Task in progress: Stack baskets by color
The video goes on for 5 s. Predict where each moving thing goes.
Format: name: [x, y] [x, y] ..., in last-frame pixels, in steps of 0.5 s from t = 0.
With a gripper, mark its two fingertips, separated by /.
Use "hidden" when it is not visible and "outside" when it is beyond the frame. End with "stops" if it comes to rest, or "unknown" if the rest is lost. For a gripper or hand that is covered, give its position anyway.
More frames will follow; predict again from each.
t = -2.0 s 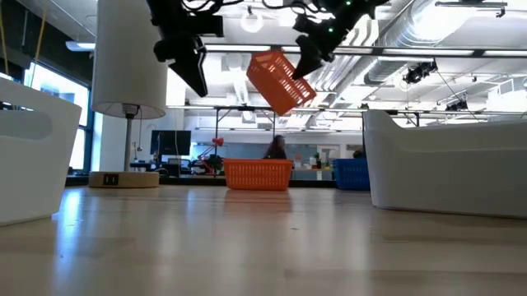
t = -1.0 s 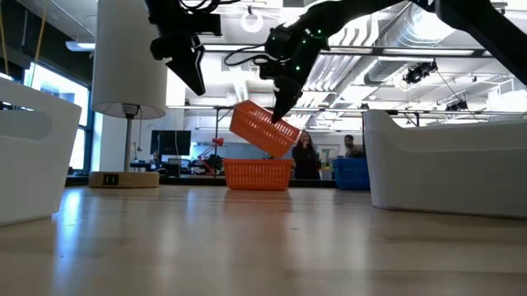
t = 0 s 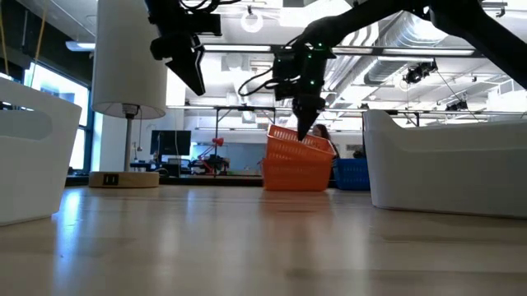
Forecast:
orange plastic basket: [300, 149] [301, 152] [301, 155] [301, 155] [300, 155] [305, 153] [309, 155] [311, 162] [310, 171] stops
orange plastic basket: [296, 174] [298, 174] [301, 174] [301, 174] [300, 174] [304, 174] [307, 174] stops
robot's right gripper: [300, 140]/[300, 140] [299, 139]/[299, 139] [301, 139]/[299, 139] [299, 145]/[297, 145] [297, 147]/[297, 147] [298, 140]/[298, 140] [300, 142]/[300, 142] [302, 152]/[302, 152] [305, 153]/[302, 153] [321, 143]/[318, 143] [344, 134]/[344, 137]

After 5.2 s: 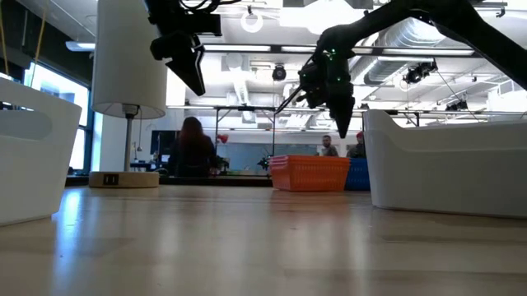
blue plastic basket: [366, 174] [366, 174] [366, 174] [370, 173] [376, 174] [384, 174] stops
robot's right gripper: [345, 134]/[345, 137] [369, 131]/[369, 132] [385, 153]/[382, 153] [400, 166]/[397, 164] [412, 167]/[410, 165] [428, 166]/[428, 165] [429, 163]/[428, 162] [395, 141]/[395, 141] [332, 118]/[333, 117] [304, 104]/[304, 105] [298, 145]/[298, 145]

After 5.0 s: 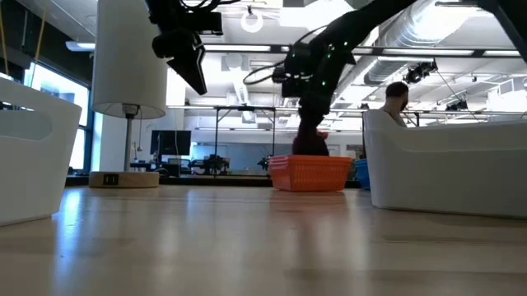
robot's left gripper: [205, 92]/[203, 94] [205, 92]/[203, 94] [205, 92]/[203, 94] [205, 92]/[203, 94] [205, 92]/[203, 94] [205, 92]/[203, 94] [205, 93]/[203, 94] [202, 93]/[201, 94] [185, 90]/[180, 90] [137, 76]/[126, 70] [74, 50]/[51, 35]
robot's right gripper: [299, 143]/[299, 143] [291, 166]/[291, 166] [289, 166]/[290, 165] [296, 168]/[297, 167] [306, 153]/[307, 153] [315, 160]/[316, 160] [327, 162]/[328, 161] [327, 159]/[328, 158] [331, 143]/[331, 143] [334, 113]/[334, 113] [356, 73]/[356, 74]

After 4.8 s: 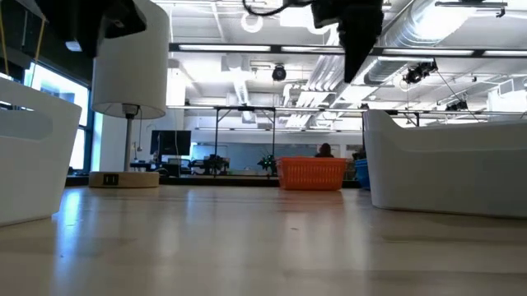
white plastic bin: [31, 153] [31, 153] [31, 153] [31, 153] [31, 153] [33, 153] [66, 113] [99, 91] [129, 75] [145, 76] [140, 83]
robot's left gripper: [95, 58]/[75, 45] [69, 48]/[29, 24] outside outside outside outside outside [31, 150]/[31, 150] [115, 110]/[115, 110] [129, 104]/[129, 104] [119, 106]/[119, 106]
robot's right gripper: [347, 84]/[347, 84] [369, 58]/[369, 59] [373, 58]/[373, 59] [373, 58]/[373, 59] [373, 58]/[373, 59] [372, 56]/[373, 58] [352, 32]/[353, 36] [330, 5]/[329, 11] outside outside [255, 40]/[256, 50]

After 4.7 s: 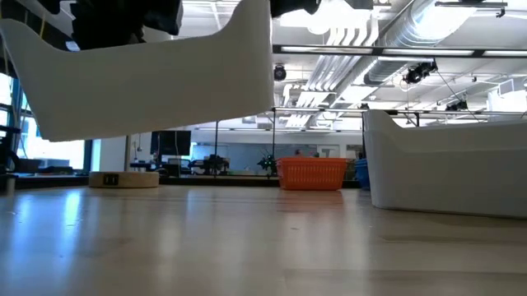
white plastic bin: [147, 81] [136, 85] [132, 86] [133, 86] [156, 59] [181, 53] [236, 81] [290, 74] [332, 55] [373, 36] [411, 27]
robot's left gripper: [126, 105]/[126, 105] [119, 106]/[119, 106] [125, 107]/[125, 107] [130, 106]/[130, 106] [140, 96]/[140, 96] [162, 89]/[162, 89] [163, 90]/[157, 85] [153, 84]/[143, 75] [160, 56]/[152, 45] [165, 28]/[157, 13] [165, 28]/[157, 13]
robot's right gripper: [268, 4]/[268, 17] [242, 39]/[245, 51] [221, 33]/[224, 50] [230, 49]/[233, 65] [241, 66]/[247, 78] [248, 85]/[248, 85] [276, 101]/[276, 101] [312, 85]/[312, 85] [351, 50]/[351, 50] [394, 15]/[394, 15] [436, 44]/[436, 44]

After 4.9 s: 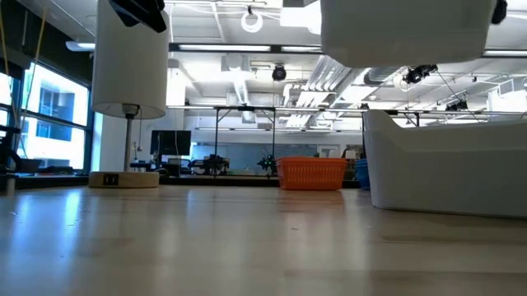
white plastic bin: [407, 21] [429, 51] [451, 81] [458, 96] [461, 120] [460, 145] [459, 147] [460, 147] [465, 149] [462, 151] [459, 152]
white plastic bin: [453, 167] [454, 167] [455, 167] [457, 167] [460, 167] [460, 167] [460, 167] [461, 167] [466, 166] [463, 165] [460, 165]
robot's left gripper: [164, 29]/[157, 13] [165, 28]/[158, 13] [165, 28]/[158, 13] [171, 33]/[166, 18] stops
robot's right gripper: [429, 38]/[429, 38] [466, 89]/[466, 89] [475, 92]/[475, 92] [494, 93]/[494, 93] [501, 109]/[501, 109] [490, 99]/[490, 105] [462, 55]/[460, 66] [493, 119]/[491, 124] [477, 140]/[477, 140] [449, 142]/[449, 139] [436, 142]/[437, 139]

